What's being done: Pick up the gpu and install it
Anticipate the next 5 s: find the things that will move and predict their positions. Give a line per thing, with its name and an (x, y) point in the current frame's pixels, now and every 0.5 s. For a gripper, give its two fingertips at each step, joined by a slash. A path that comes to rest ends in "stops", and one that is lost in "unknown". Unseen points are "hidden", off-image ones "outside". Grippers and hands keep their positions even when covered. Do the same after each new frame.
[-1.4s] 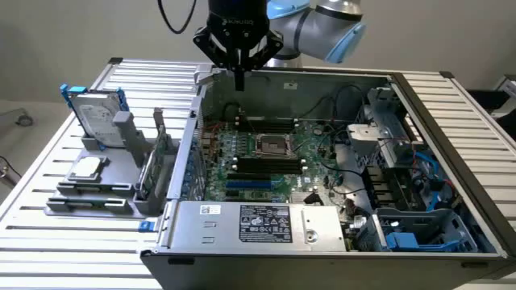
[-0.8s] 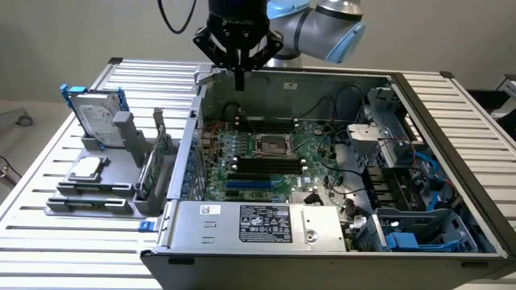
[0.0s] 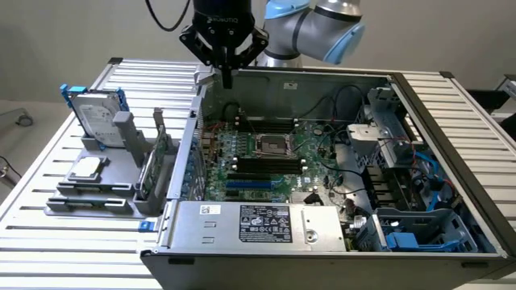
gripper: (228, 85)/(228, 85) (214, 86)/(214, 86) (200, 87)/(200, 87) (185, 88)/(185, 88) (171, 89)/(171, 89) (162, 92)/(162, 92) (159, 93)/(158, 93) (156, 95)/(156, 95) (154, 96)/(153, 96) (150, 99)/(150, 99) (148, 101)/(147, 101)

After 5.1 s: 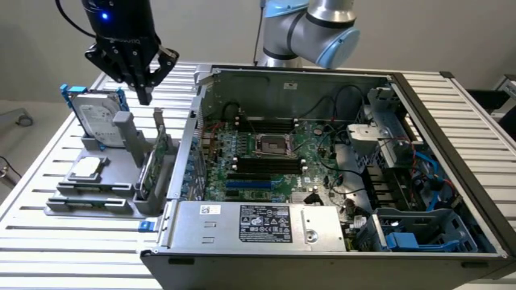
gripper: (147, 102)/(147, 102) (141, 105)/(141, 105) (141, 105)/(140, 105) (141, 105)/(140, 105) (140, 105)/(140, 105) (141, 105)/(140, 105) (146, 107)/(134, 106) (147, 112)/(131, 111) (146, 117)/(130, 116) (144, 123)/(129, 121) (145, 128)/(127, 126)

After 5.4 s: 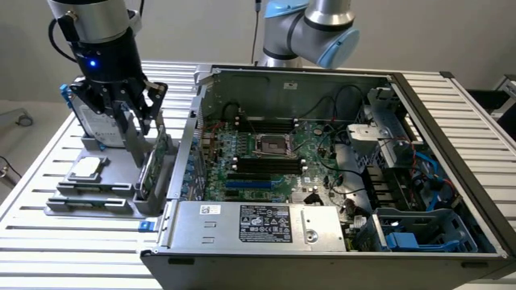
gripper: (146, 132)/(126, 131) (147, 137)/(127, 136) (151, 141)/(131, 140) (154, 145)/(135, 143) (156, 148)/(137, 147) (157, 151)/(138, 150) (158, 154)/(139, 153) (159, 157)/(141, 156) (160, 159)/(142, 158) stops

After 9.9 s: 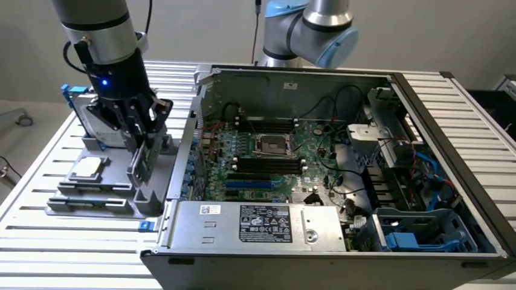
graphics card: (147, 152) (144, 144) (141, 137) (140, 132) (139, 126) (141, 119) (145, 112) (154, 108) (164, 103) (177, 98) (190, 95)
gripper: (151, 146)/(142, 145) (148, 138)/(139, 137) (145, 130)/(136, 130) (143, 124)/(134, 124) (142, 118)/(132, 118) (144, 111)/(134, 111) (148, 103)/(138, 103) (155, 96)/(145, 95) (168, 90)/(157, 90) (181, 84)/(170, 83) (195, 81)/(184, 81)

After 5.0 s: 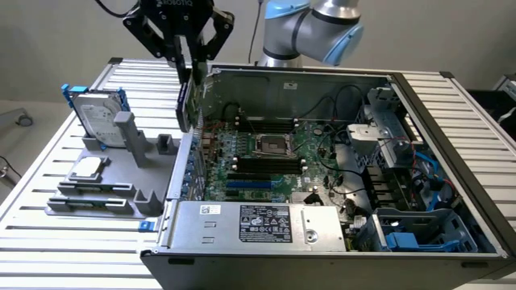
graphics card: (190, 95) (204, 97) (219, 100) (235, 105) (251, 109) (266, 112) (271, 113) stops
gripper: (195, 81)/(184, 81) (211, 82)/(199, 82) (226, 85)/(215, 85) (241, 89)/(230, 89) (255, 92)/(245, 92) (269, 95)/(258, 95) (276, 98)/(265, 97) stops

